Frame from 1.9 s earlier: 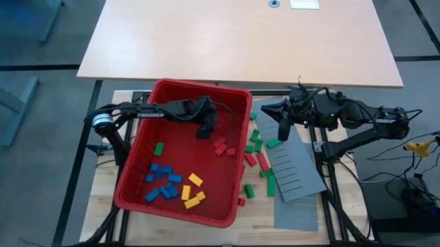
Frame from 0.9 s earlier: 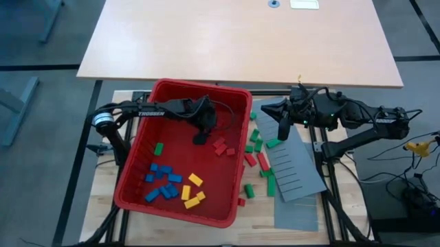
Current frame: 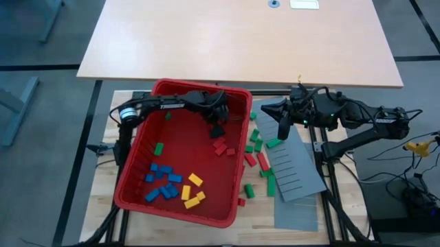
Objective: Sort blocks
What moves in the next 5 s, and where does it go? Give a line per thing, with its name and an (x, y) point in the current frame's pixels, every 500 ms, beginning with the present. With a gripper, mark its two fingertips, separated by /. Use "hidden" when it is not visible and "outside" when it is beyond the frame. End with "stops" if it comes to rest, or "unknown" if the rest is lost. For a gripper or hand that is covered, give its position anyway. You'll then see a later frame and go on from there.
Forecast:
red arch block: hidden (219, 123) (219, 123) hidden hidden hidden (217, 126) (231, 137) (250, 150) (270, 162) (285, 171)
left gripper: (221, 128)/(224, 115) (219, 128)/(223, 118) (217, 128)/(225, 120) (217, 128)/(226, 122) (218, 128)/(225, 122) (217, 128)/(224, 122) (214, 130)/(220, 122) (229, 141)/(234, 133) (230, 143)/(235, 134) (227, 141)/(233, 131) (224, 140)/(231, 129)
right gripper: (261, 109)/(261, 106) (261, 109)/(261, 106) (261, 109)/(261, 106) (261, 109)/(261, 106) (261, 109)/(261, 106) (261, 107)/(261, 105) (263, 104)/(263, 101) (263, 98)/(264, 95) stops

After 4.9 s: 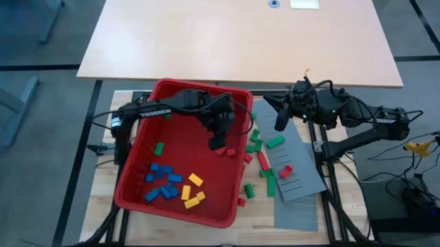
left gripper: (224, 139)/(231, 128) (222, 142)/(229, 131) (220, 145)/(226, 135) (219, 147)/(226, 138) (218, 147)/(225, 138) (218, 147)/(224, 139) (219, 147)/(223, 139) (218, 146)/(222, 139) (218, 147)/(221, 140) (217, 143)/(218, 136) (216, 135)/(215, 126)

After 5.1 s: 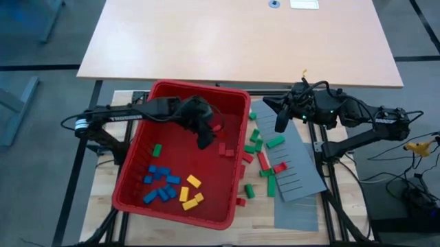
red rectangular block: (216, 128) (248, 139) hidden hidden hidden (252, 169) stops
left gripper: (216, 134)/(214, 124) (248, 144)/(247, 135) (251, 150)/(255, 136) (241, 150)/(245, 137) (232, 151)/(234, 138) (226, 151)/(228, 139) (225, 151)/(227, 139) (225, 151)/(228, 140) stops

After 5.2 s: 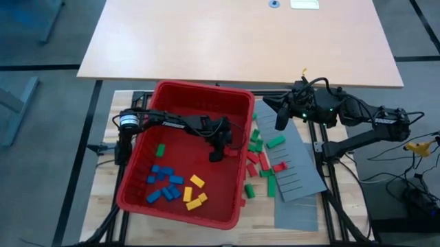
red rectangular block: (226, 150) (225, 154) (223, 158) (223, 158) (223, 158) (224, 160) (226, 158) (226, 156) (221, 148) (217, 140) (229, 145)
left gripper: (225, 152)/(230, 142) (225, 151)/(229, 142) (224, 151)/(228, 141) (223, 154)/(228, 143) (224, 158)/(228, 146) (224, 163)/(229, 150) (225, 163)/(229, 153) (225, 161)/(228, 152) (222, 153)/(223, 143) (219, 145)/(219, 134) (231, 151)/(231, 140)

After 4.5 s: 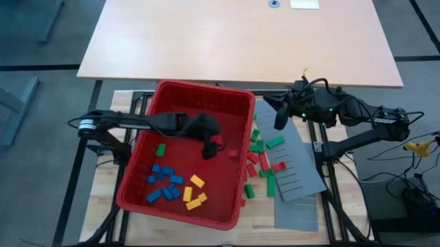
red rectangular block: (217, 140) (229, 145) (241, 150) (248, 154) hidden hidden hidden hidden hidden hidden hidden
left gripper: (219, 145)/(219, 134) (231, 151)/(231, 140) (243, 156)/(243, 145) (251, 160)/(252, 146) (246, 151)/(247, 135) (234, 143)/(236, 127) (229, 154)/(231, 139) (228, 158)/(230, 144) (228, 158)/(230, 144) (230, 159)/(232, 146) (233, 159)/(234, 147)

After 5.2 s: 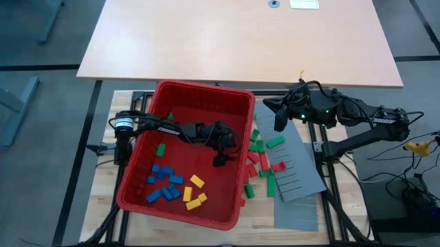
small red block: (233, 153) (233, 153) (234, 154) (232, 150) (225, 137) (236, 143) (244, 149) (249, 155) (252, 159) (253, 160) (256, 162)
left gripper: (233, 159)/(235, 147) (233, 159)/(235, 148) (233, 159)/(235, 149) (232, 154)/(233, 146) (228, 142)/(226, 133) (241, 148)/(239, 138) (248, 155)/(248, 145) (252, 160)/(252, 150) (255, 165)/(256, 154) (256, 165)/(257, 155) (259, 168)/(259, 157)

